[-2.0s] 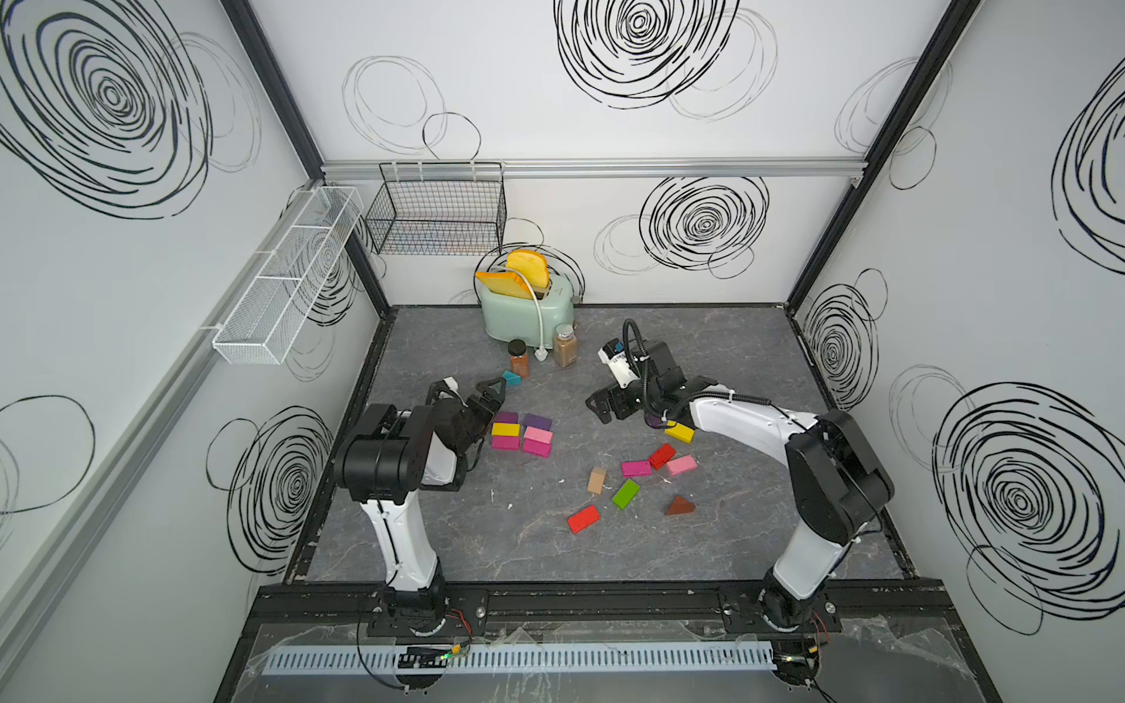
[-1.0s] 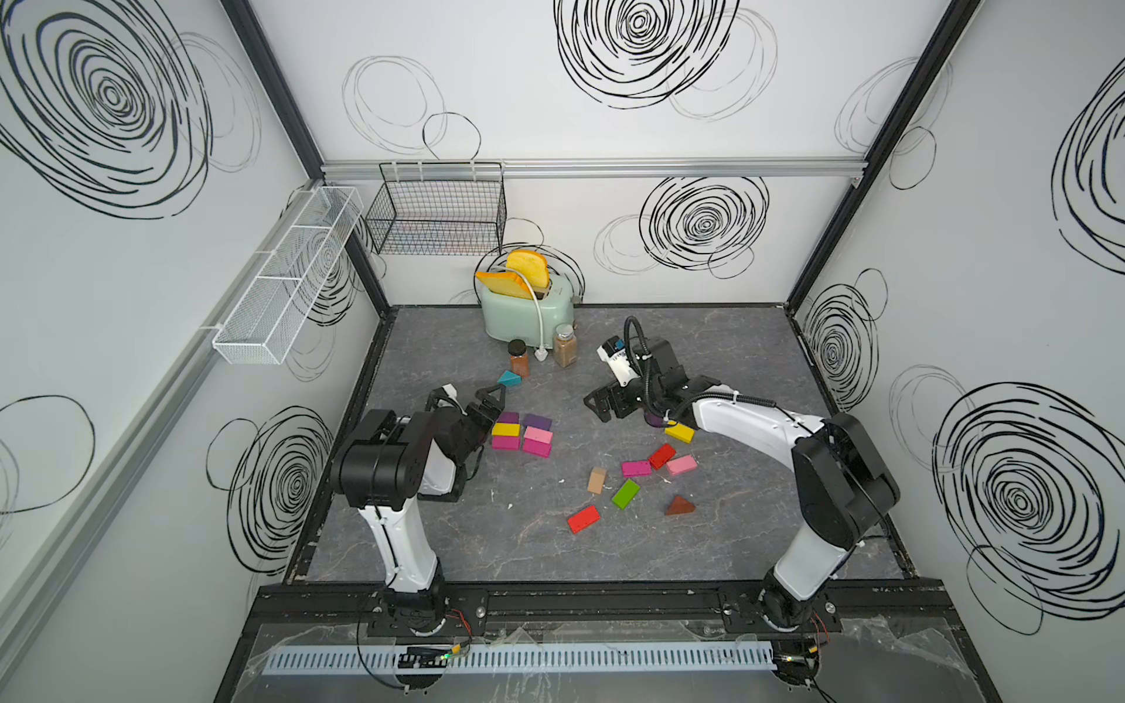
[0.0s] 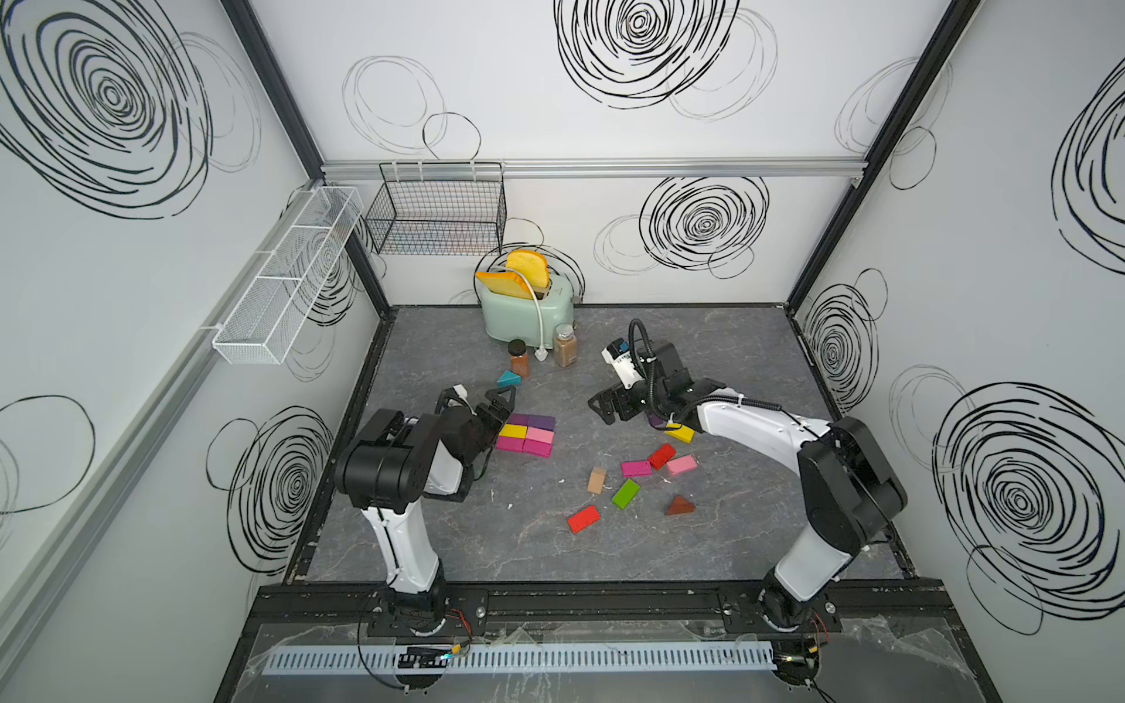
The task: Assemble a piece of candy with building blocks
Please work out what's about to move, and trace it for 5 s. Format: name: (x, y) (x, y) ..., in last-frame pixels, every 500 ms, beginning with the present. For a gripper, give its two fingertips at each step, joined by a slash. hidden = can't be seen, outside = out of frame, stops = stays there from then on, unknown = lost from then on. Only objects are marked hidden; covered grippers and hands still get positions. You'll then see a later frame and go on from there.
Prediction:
teal triangular block: (510, 378) (510, 378) (510, 378) hidden hidden hidden hidden hidden hidden hidden (541, 390)
left gripper: (508, 387)/(513, 401) (496, 388)/(504, 402) (505, 369)/(510, 384) (519, 364)/(521, 380) (543, 374)/(543, 390) (557, 377)/(555, 394) (554, 372)/(552, 389) (557, 376)/(555, 394) (560, 378)/(558, 396) (558, 375)/(556, 392) (551, 373)/(548, 387)
right gripper: (589, 402)/(606, 424) (599, 422)/(617, 443) (605, 413)/(621, 434) (608, 407)/(623, 428) stops

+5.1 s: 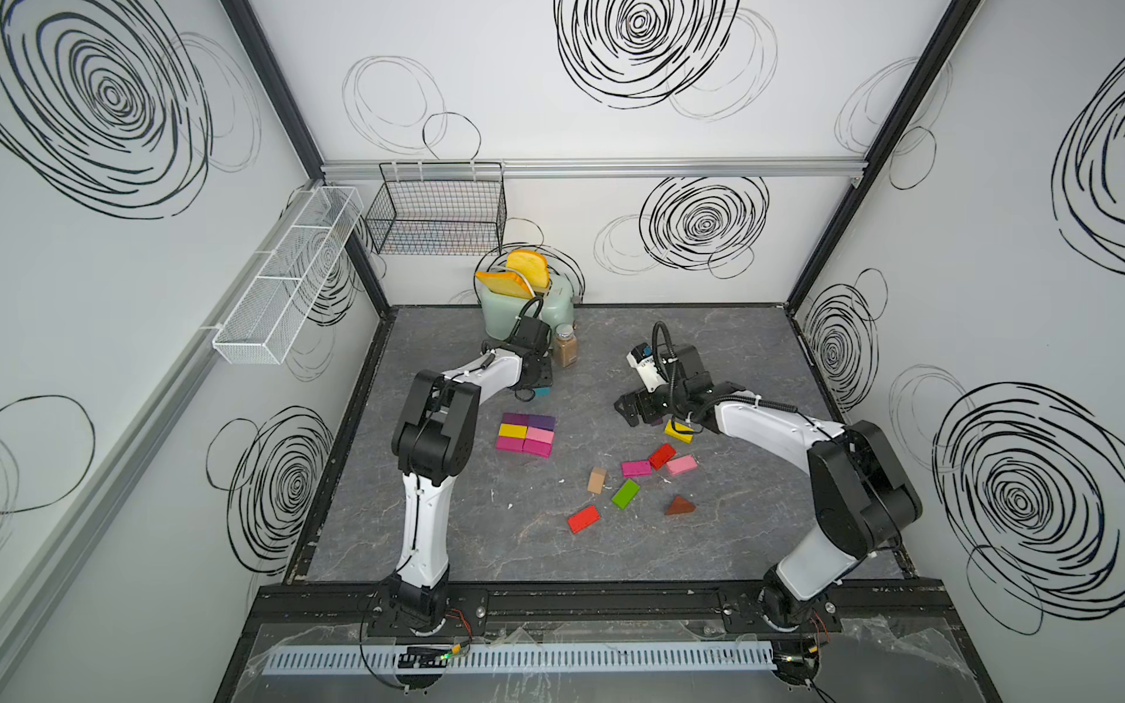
left gripper: (550, 373)/(547, 387) (550, 374)/(546, 388) (547, 379)/(543, 395) (547, 385)/(540, 401) (545, 397)/(537, 411) (546, 394)/(540, 410) (552, 389)/(546, 406) (552, 400)/(545, 417) (552, 406)/(545, 424) stops

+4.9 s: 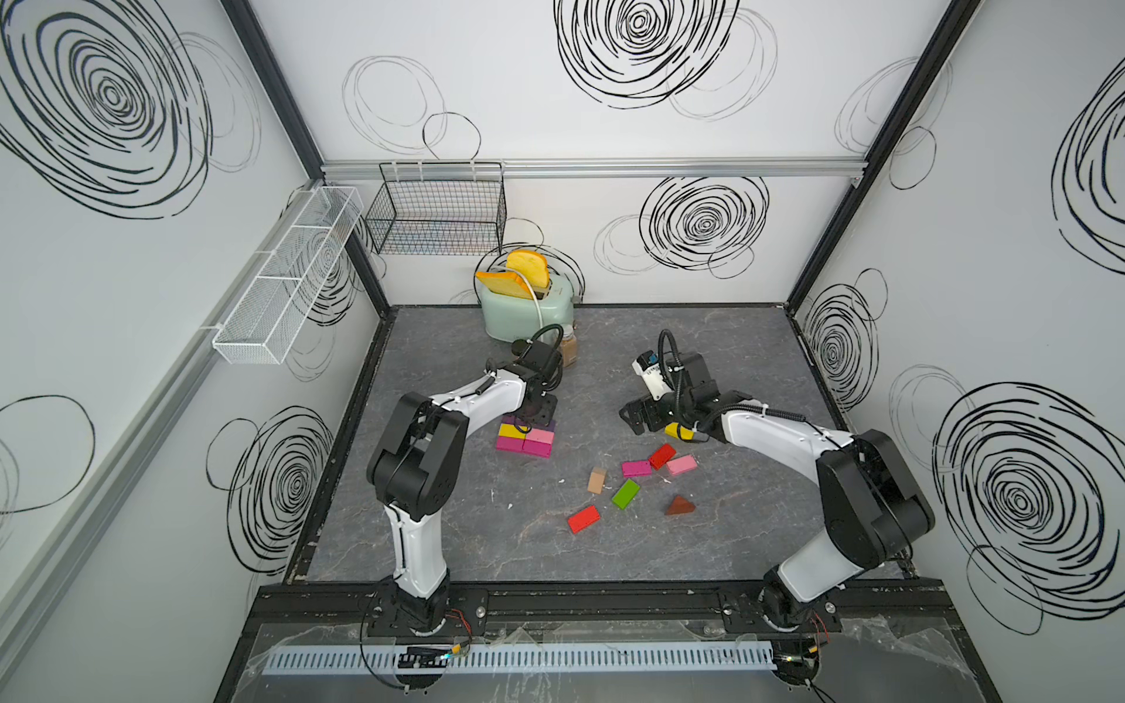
left gripper: (556, 409)/(547, 429) (558, 403)/(550, 421) (556, 390)/(550, 408) (550, 386)/(545, 403) (543, 385)/(538, 402) (542, 385)/(536, 402) (540, 387)/(534, 404) (537, 372)/(534, 391) (550, 410)/(546, 428) (561, 420)/(553, 439) (594, 461)/(587, 482)
right gripper: (619, 413)/(636, 434) (620, 413)/(636, 434) (621, 413)/(636, 434) (621, 413)/(636, 434) (621, 413)/(636, 434) (621, 413)/(636, 434) (621, 413)/(636, 434) (629, 413)/(645, 434) (641, 409)/(654, 427) (636, 408)/(649, 425) (638, 425)/(654, 445)

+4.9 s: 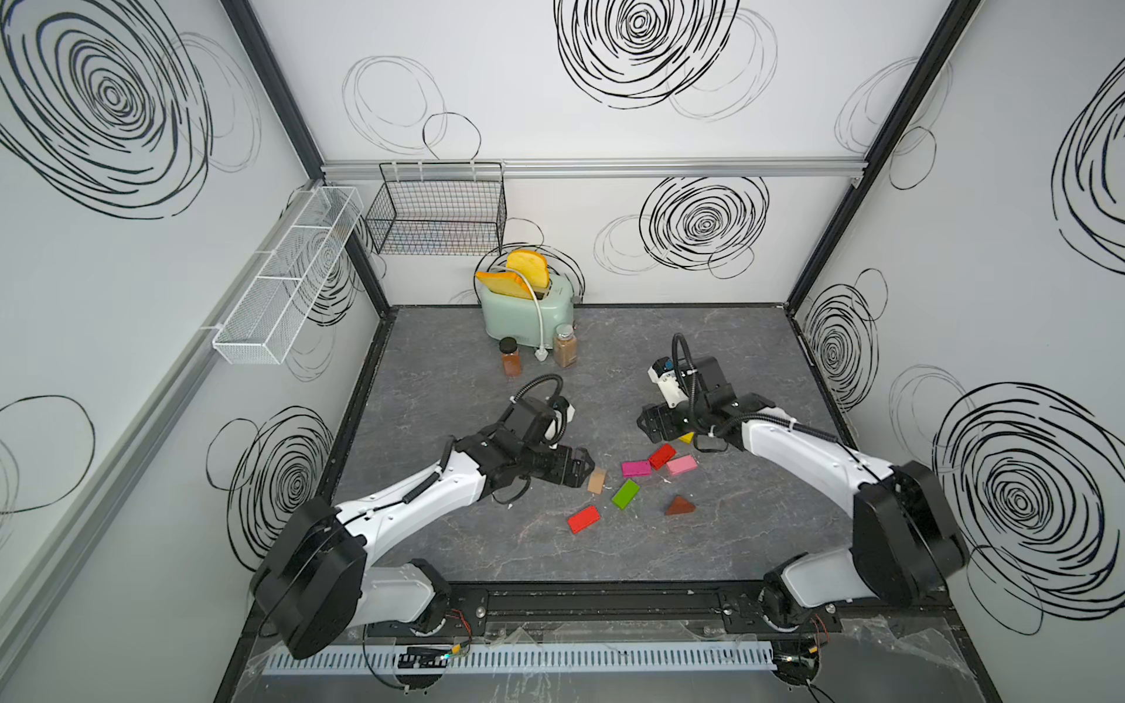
tan triangular block: (596, 480) hidden hidden hidden (586, 488) (585, 489) (584, 490) (582, 490) hidden (573, 487) (571, 487)
left gripper: (592, 460)/(585, 482) (605, 466)/(598, 488) (608, 465)/(601, 488) (597, 469)/(589, 487) (589, 475)/(580, 489) (586, 475)/(577, 489) (584, 475)/(576, 490) (582, 476)/(574, 490) (579, 477)/(569, 490) (573, 478)/(563, 490) (556, 475)/(543, 488)
right gripper: (638, 422)/(654, 441) (637, 446)/(654, 466) (636, 459)/(654, 480) (617, 479)/(636, 501) (593, 494)/(613, 516) (583, 492)/(602, 513) (581, 492)/(601, 513) (579, 492)/(600, 513) (576, 492)/(598, 512) (571, 492)/(595, 511) (565, 493)/(591, 513)

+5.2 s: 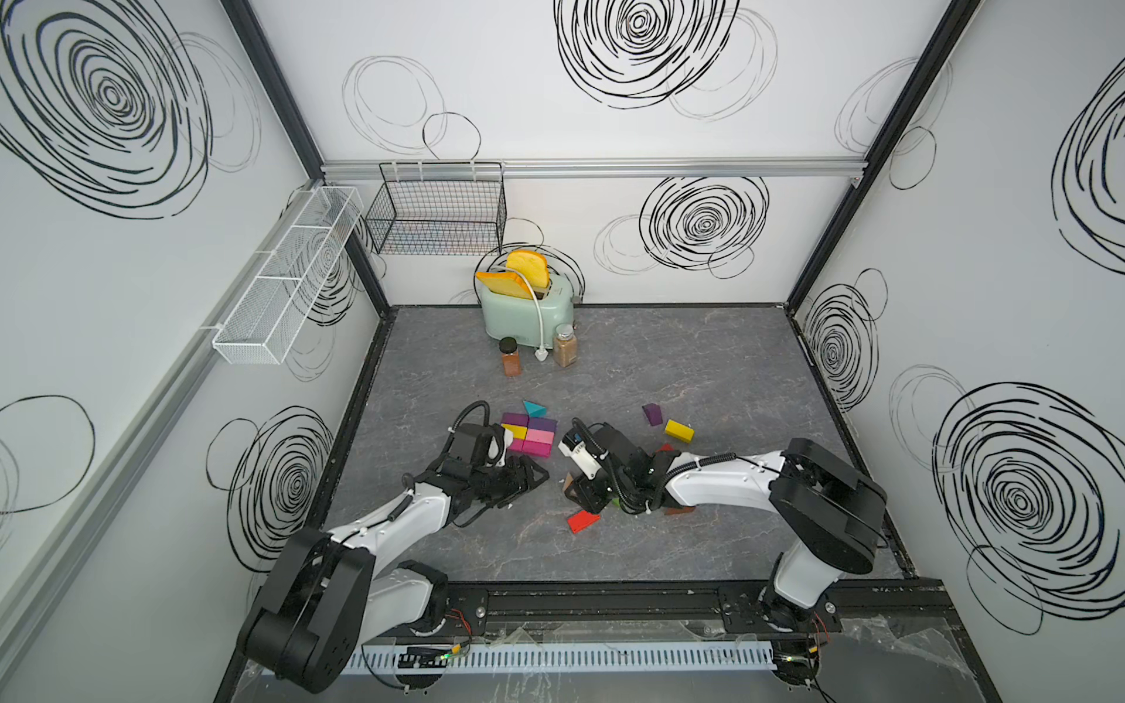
tan triangular block: (569, 487) (561, 494) (545, 503) (533, 499) (531, 485) hidden hidden (534, 467) stops
left gripper: (548, 473)/(534, 487) (519, 452)/(506, 467) (504, 443)/(494, 459) (501, 441)/(490, 457) stops
right gripper: (564, 494)/(591, 513) (554, 504)/(580, 522) (538, 522)/(566, 538) (520, 520)/(548, 534) (520, 506)/(548, 520) (513, 496)/(543, 508) (532, 490)/(561, 505) (550, 485)/(578, 502) (553, 483)/(581, 500) (545, 482)/(573, 499) (538, 477)/(566, 496)

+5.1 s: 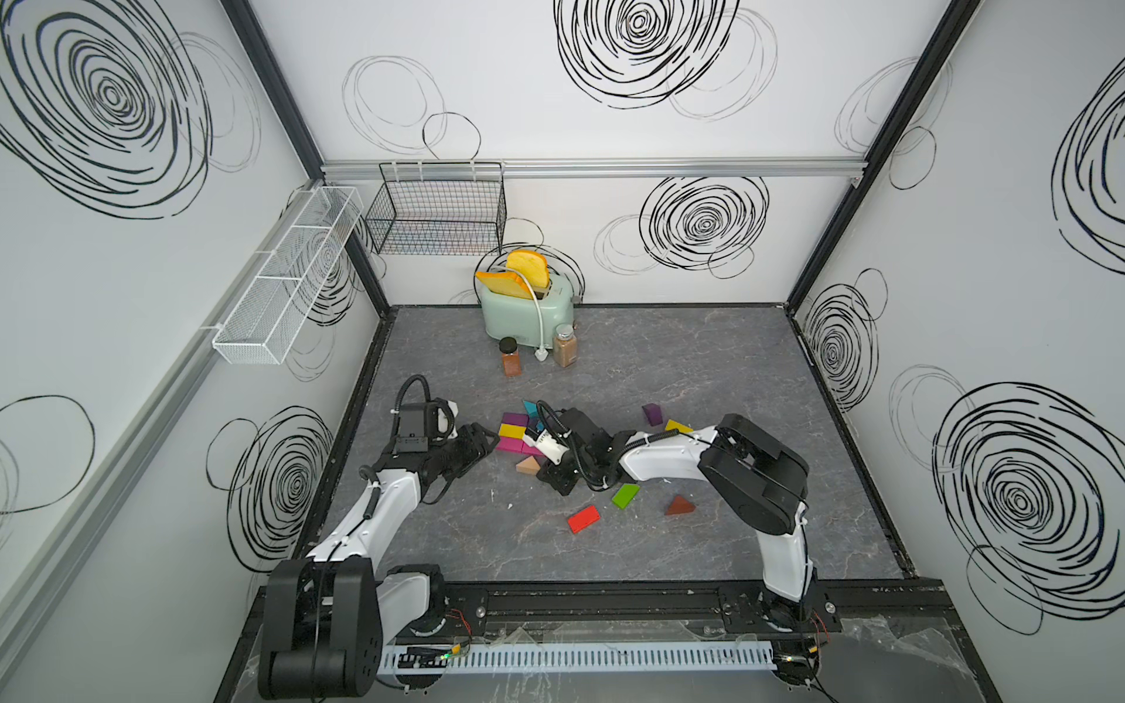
left gripper: (497, 436)/(487, 450) (496, 436)/(487, 450) (496, 436)/(487, 450) (503, 431)/(494, 447) (530, 452)/(519, 468) (539, 453)/(529, 471) (541, 450)/(530, 468) (541, 447)/(529, 464) (564, 458)/(553, 477) (612, 478)/(603, 501) (606, 497)/(592, 520)
right gripper: (536, 476)/(564, 496) (531, 473)/(559, 492) (529, 471)/(557, 490) (531, 472)/(560, 490) (553, 476)/(580, 495) (581, 467)/(605, 488) (589, 464)/(612, 485) (592, 462)/(615, 483) (623, 454)/(642, 475) (657, 447)/(670, 468) (650, 441)/(663, 462)

